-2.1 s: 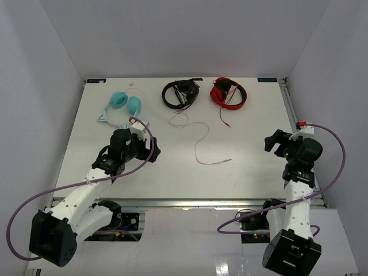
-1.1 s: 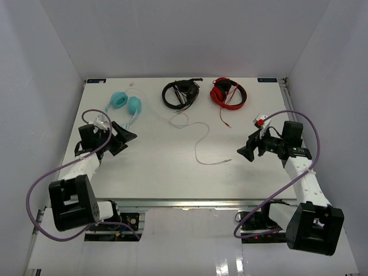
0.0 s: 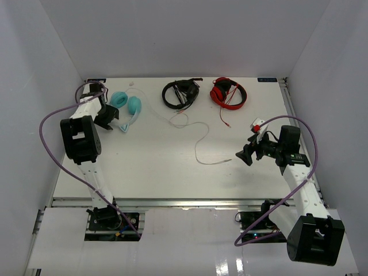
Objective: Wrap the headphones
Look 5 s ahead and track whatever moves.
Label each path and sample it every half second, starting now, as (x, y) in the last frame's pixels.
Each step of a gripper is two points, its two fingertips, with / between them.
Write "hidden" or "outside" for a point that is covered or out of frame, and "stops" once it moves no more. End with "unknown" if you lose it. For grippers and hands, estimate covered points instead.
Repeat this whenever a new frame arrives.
teal cat-ear headphones: (122, 109) (123, 110) (137, 111) (168, 109) (174, 104) (174, 96) (173, 95) (173, 93) (170, 93) (164, 100) (157, 107)
robot's left gripper: (111, 129)/(117, 119) (113, 126)/(114, 125) (116, 126)/(118, 125) (149, 113)/(150, 113) (158, 110)/(159, 109) (158, 104)/(159, 103) (157, 103)/(158, 102) (157, 103)/(158, 102) (157, 100)/(158, 99) (155, 95)/(156, 94) (133, 97)/(135, 96)
robot's right gripper: (236, 153)/(247, 140) (236, 153)/(247, 139) (234, 159)/(243, 142) (216, 149)/(221, 130) (203, 154)/(202, 133) (193, 147)/(191, 127) (192, 144)/(193, 124) (185, 138)/(186, 123) (178, 135)/(179, 126) (179, 128)/(179, 128) (217, 127)/(217, 126)

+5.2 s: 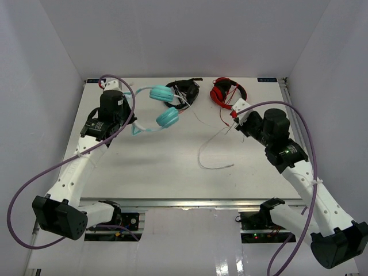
teal cat-ear headphones: (155, 110) (179, 138) (206, 158) (222, 163) (228, 160) (223, 146) (223, 134) (221, 129) (221, 122) (224, 116) (227, 112)
robot's left gripper: (132, 114)/(133, 113) (164, 134)/(166, 134) (191, 145)/(192, 146) (209, 151)/(211, 152) (208, 144)/(209, 145) (198, 135)/(200, 136) (199, 125)/(201, 125) (196, 117)/(198, 117) (193, 115)/(195, 116) (197, 108)/(199, 108) (199, 105)/(201, 106)
robot's right gripper: (235, 116)/(236, 115) (217, 104)/(217, 103) (217, 99)/(218, 98) (231, 92)/(231, 92) (243, 95)/(244, 95) (234, 104)/(234, 104) (225, 115)/(225, 114) (222, 122)/(222, 121) (223, 121)/(224, 121) (221, 125)/(221, 125) (215, 128)/(217, 125)

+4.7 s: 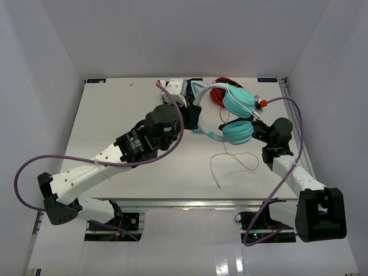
teal cat-ear headphones: (227, 113) (227, 109) (215, 88) (201, 73) (191, 85) (201, 107) (207, 122) (206, 133) (206, 138) (206, 140) (200, 137)
robot's left gripper: (198, 107)/(200, 107) (199, 104)/(201, 104) (191, 92)/(193, 92) (167, 77)/(169, 76) (153, 85)/(155, 84) (173, 107)/(175, 107) (184, 123)/(186, 123) (186, 131)/(187, 131) (185, 134)/(187, 135) (183, 135)/(185, 135) (176, 132)/(178, 132)
robot's right gripper: (219, 126)/(219, 125) (213, 130)/(215, 125) (209, 144)/(210, 137) (207, 146)/(208, 146) (213, 125)/(213, 124) (214, 121)/(214, 120) (219, 117)/(219, 115) (221, 115)/(222, 113) (219, 117)/(220, 115) (217, 120)/(220, 110) (228, 112)/(237, 98)

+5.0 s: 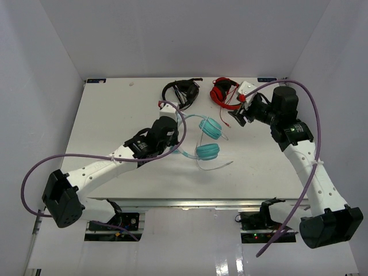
teal cat-ear headphones: (200, 137) (196, 123) (194, 116) (194, 114) (192, 112) (188, 105) (179, 94) (183, 87) (194, 90) (200, 108) (203, 125)
robot's left gripper: (176, 132)/(178, 132) (170, 113)/(172, 113) (167, 113)/(169, 113) (167, 112)/(169, 112) (165, 110)/(167, 110) (160, 108)/(162, 108) (153, 101)/(154, 101) (156, 96)/(158, 95) (167, 95)/(169, 94) (176, 112)/(177, 112) (181, 124)/(182, 124)
robot's right gripper: (228, 112)/(237, 98) (212, 147)/(218, 131) (205, 160)/(210, 142) (200, 159)/(204, 144) (202, 157)/(205, 146) (202, 155)/(202, 154) (206, 159)/(206, 158) (216, 139)/(216, 139) (219, 135)/(219, 134) (224, 121)/(224, 121) (226, 119)/(226, 118)

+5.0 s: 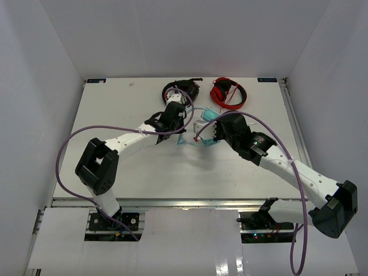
teal cat-ear headphones: (203, 126) (202, 139) (203, 144) (203, 142) (200, 142) (193, 147) (187, 156) (187, 153) (189, 144) stops
robot's left gripper: (181, 126)/(182, 126) (180, 138)/(182, 138) (185, 140)/(186, 140) (184, 137)/(186, 138) (179, 134)/(180, 135) (173, 141)/(174, 141) (166, 156)/(167, 156) (166, 150)/(167, 150) (167, 145)/(170, 145) (164, 135)/(179, 134) (148, 143)/(163, 152)
robot's right gripper: (226, 118)/(226, 117) (226, 114)/(226, 113) (219, 116)/(219, 115) (215, 123)/(215, 122) (214, 128)/(215, 124) (218, 141)/(220, 133) (224, 150)/(228, 140) (226, 153)/(230, 143) (227, 152)/(232, 142) (233, 148)/(240, 136) (241, 142)/(257, 132)

